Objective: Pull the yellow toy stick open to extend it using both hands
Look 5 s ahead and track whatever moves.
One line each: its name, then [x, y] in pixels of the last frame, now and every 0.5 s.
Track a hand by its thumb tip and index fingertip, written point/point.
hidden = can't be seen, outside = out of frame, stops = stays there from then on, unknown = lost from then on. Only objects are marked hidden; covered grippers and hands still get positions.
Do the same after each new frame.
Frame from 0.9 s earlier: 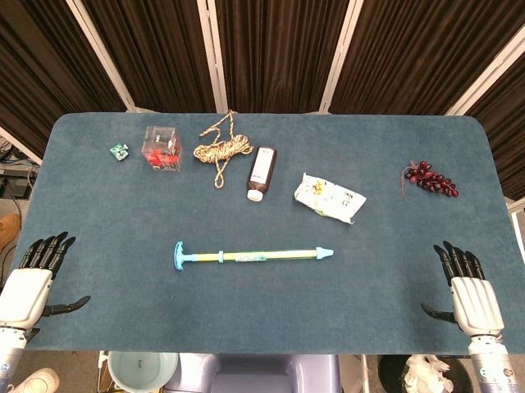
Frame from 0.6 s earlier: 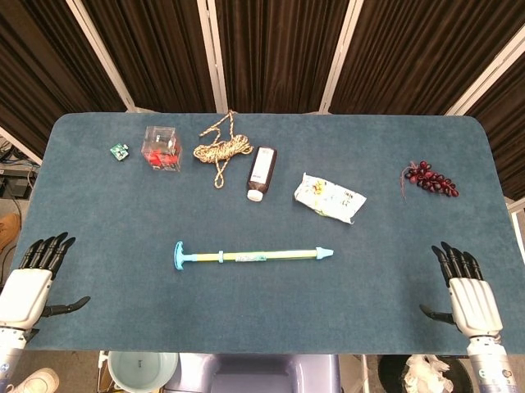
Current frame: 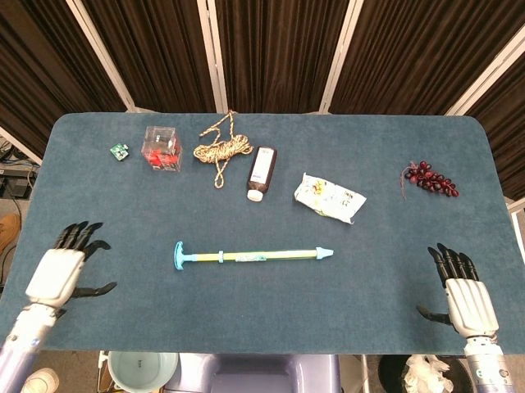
yellow toy stick with blue ends: [253, 256] [253, 256] [253, 256] [253, 256] [253, 253] [254, 241] [263, 247] [274, 261] [282, 268] [284, 266] [285, 265]
left robot hand: [116, 284]/[110, 247] [168, 271]/[161, 246] [193, 265]/[187, 245] [203, 267]/[196, 250] [208, 266]/[200, 252] [214, 260]/[208, 251] [226, 268]/[220, 258] [237, 280]/[232, 268] [243, 285]/[239, 272] [243, 280]/[238, 268] [243, 279]/[237, 267]
right robot hand: [417, 307]/[428, 248] [417, 306]/[430, 247] [418, 306]/[430, 247] [418, 306]/[430, 247] [417, 306]/[430, 247] [416, 306]/[429, 247] [414, 305]/[427, 246] [414, 305]/[427, 246] [410, 303]/[420, 250] [388, 293]/[394, 254] [363, 278]/[369, 249]

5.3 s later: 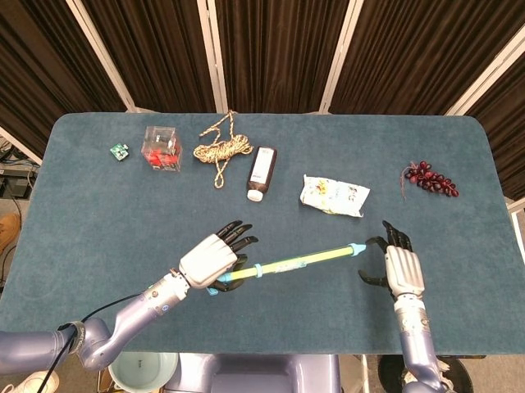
yellow toy stick with blue ends: [286, 265] [292, 268] [293, 269] [294, 270] [296, 269] [301, 264] [311, 258] [321, 253] [326, 251] [341, 229] [345, 222]
left robot hand: [244, 279]/[238, 268] [247, 282]/[241, 272] [249, 283]/[243, 272] [249, 284]/[244, 272] [247, 281]/[241, 270] [236, 280]/[230, 269] [223, 280]/[217, 269] [215, 278]/[209, 268] [212, 274]/[207, 264] [205, 282]/[215, 242] [183, 286]/[192, 230]
right robot hand: [358, 271]/[366, 242] [351, 268]/[357, 245] [346, 269]/[352, 249] [344, 269]/[349, 252] [351, 267]/[356, 253] [371, 259]/[377, 245] [398, 249]/[404, 234] [421, 242]/[428, 228] [433, 242]/[441, 227] [438, 247]/[453, 220] [426, 263]/[444, 221]

